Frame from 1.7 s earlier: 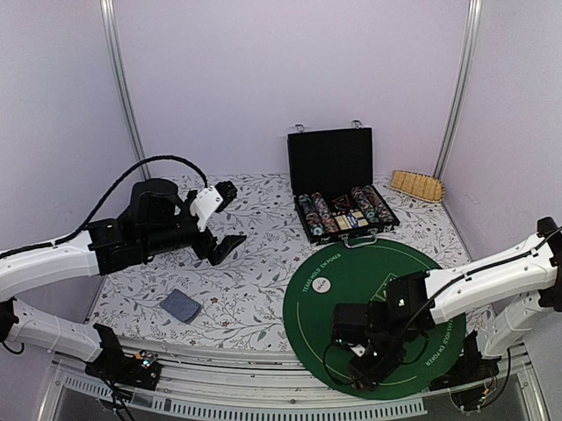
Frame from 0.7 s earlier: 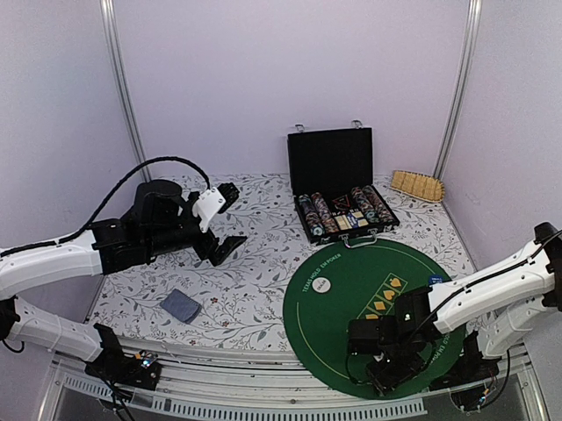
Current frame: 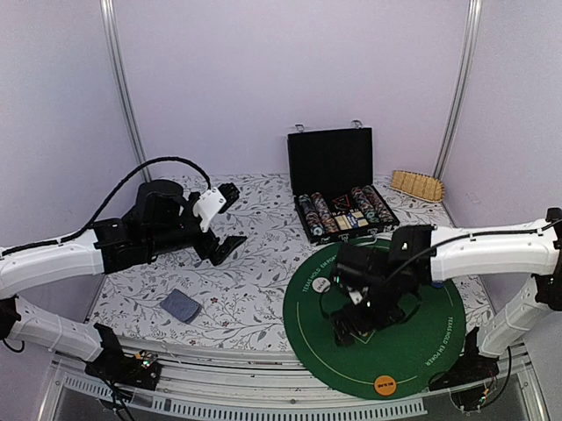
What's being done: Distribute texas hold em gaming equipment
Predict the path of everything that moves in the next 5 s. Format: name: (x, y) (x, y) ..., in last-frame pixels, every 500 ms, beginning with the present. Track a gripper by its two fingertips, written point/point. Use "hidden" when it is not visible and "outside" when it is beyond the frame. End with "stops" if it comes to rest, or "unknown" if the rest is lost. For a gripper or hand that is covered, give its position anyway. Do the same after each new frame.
robot's left gripper: (221, 206)/(246, 237) (211, 200)/(237, 226) (215, 205)/(240, 231) (217, 212)/(241, 237) stops
robot's right gripper: (338, 342)/(374, 326) (326, 182)/(346, 174) (322, 220)/(320, 196) (318, 234)/(314, 219) (315, 233)/(311, 219) (315, 235)/(310, 222) (318, 232)/(313, 217) (317, 233)/(312, 220) stops

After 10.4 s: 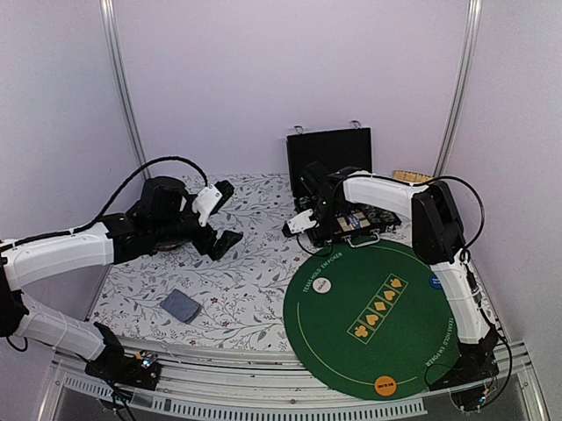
robot's right gripper: (319, 238)/(314, 227) (316, 233)/(312, 224) (313, 228)/(309, 213) (315, 228)/(311, 211) (315, 226)/(312, 213) (319, 229)/(317, 215) (318, 230)/(315, 213) (318, 232)/(315, 216) stops

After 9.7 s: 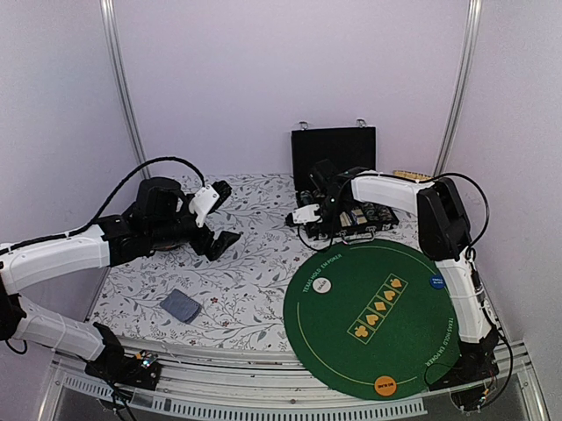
blue and white poker chips: hidden hidden (326, 199) (334, 218) (337, 309) (330, 350) (330, 359) stops
robot's right gripper: (318, 229)/(318, 228) (322, 223)/(322, 222) (320, 206)/(320, 205) (328, 198)/(329, 197) (339, 306)/(340, 306) (331, 355)/(332, 355) (332, 362)/(338, 360) (327, 362)/(341, 351) (311, 355)/(339, 341) (318, 365)/(344, 354) (322, 369)/(338, 362)

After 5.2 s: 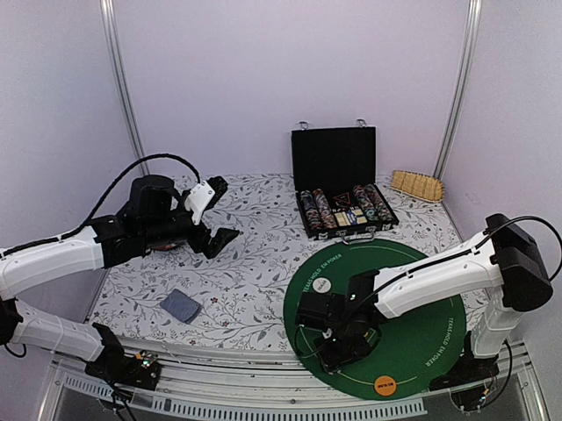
blue and white poker chips: (333, 365) hidden hidden (353, 385) stops
robot's right gripper: (327, 371)/(341, 366) (332, 377)/(345, 371) (349, 393)/(362, 386) (332, 387)/(369, 365) (306, 198)/(333, 182) (320, 197)/(323, 182) (313, 222)/(312, 212) (311, 219)/(310, 211) (313, 222)/(312, 214) stops

